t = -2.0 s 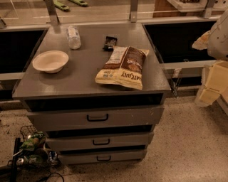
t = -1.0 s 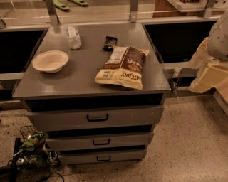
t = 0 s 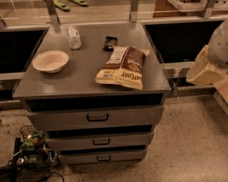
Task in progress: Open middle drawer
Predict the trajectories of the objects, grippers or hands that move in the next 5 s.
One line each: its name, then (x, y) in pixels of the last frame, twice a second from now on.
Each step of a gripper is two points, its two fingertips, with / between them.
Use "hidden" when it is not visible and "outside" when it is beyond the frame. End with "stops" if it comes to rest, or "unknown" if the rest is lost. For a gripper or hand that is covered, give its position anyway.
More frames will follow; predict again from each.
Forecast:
robot gripper: (187, 76)/(187, 81) (178, 88)/(178, 92) (171, 98)/(171, 102) (166, 107)/(166, 111) (161, 116)/(161, 120) (157, 124)/(158, 128) (151, 127)/(151, 130) (138, 126)/(138, 130) (135, 127)/(135, 130) (136, 129)/(135, 132) (136, 132)/(135, 134)

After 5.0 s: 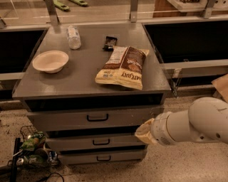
robot gripper: (136, 132)/(135, 134) (133, 133)/(132, 135) (131, 133)/(130, 135) (121, 133)/(120, 136) (117, 134)/(116, 137) (117, 137)/(116, 140) (117, 144)/(115, 146) (116, 145)/(115, 147) (116, 145)/(115, 148) (118, 143)/(114, 150) (125, 136)/(111, 159)

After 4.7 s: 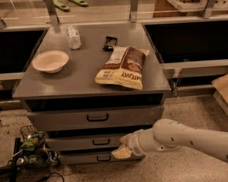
robot gripper: (120, 140)/(112, 153) (127, 133)/(111, 162) (126, 130)/(107, 162) (123, 129)/(103, 159) (121, 130)/(102, 159) (120, 132)/(101, 159) (119, 130)/(99, 157) (117, 130)/(97, 155) (116, 130)/(97, 155) (116, 131)/(97, 156) (115, 133)/(99, 159)

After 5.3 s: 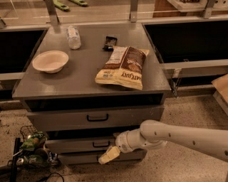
grey drawer with black handle: (100, 141) (100, 141) (100, 141) (100, 141) (100, 141) (100, 141) (100, 142) (100, 143) (100, 145) stops
robot gripper: (114, 135)/(100, 162) (115, 134)/(99, 161) (114, 133)/(99, 161) (114, 132)/(99, 159) (114, 131)/(98, 155) (113, 132)/(99, 158) (112, 133)/(99, 160) (112, 135)/(100, 163) (112, 138)/(102, 166) (113, 141)/(105, 170) (113, 142)/(105, 171)

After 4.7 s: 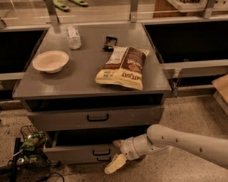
robot gripper: (114, 143)/(106, 172) (113, 141)/(104, 171) (113, 139)/(103, 169) (113, 138)/(102, 167) (111, 139)/(100, 168) (109, 140)/(98, 169) (108, 141)/(99, 170) (107, 142)/(99, 171) (106, 143)/(100, 172) (108, 142)/(98, 172) (108, 141)/(97, 171)

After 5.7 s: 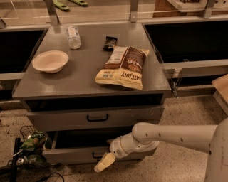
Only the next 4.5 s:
grey drawer with black handle: (100, 148) (100, 148) (100, 148) (100, 148) (100, 149) (100, 150) (100, 151) (100, 158) (100, 158) (100, 161)
robot gripper: (108, 141)/(96, 170) (108, 142)/(97, 170) (107, 143)/(98, 171) (107, 143)/(97, 170) (107, 144)/(98, 171) (107, 147)/(98, 174) (108, 148)/(99, 176) (109, 158)/(102, 181) (110, 159)/(103, 181) (110, 164)/(105, 181)

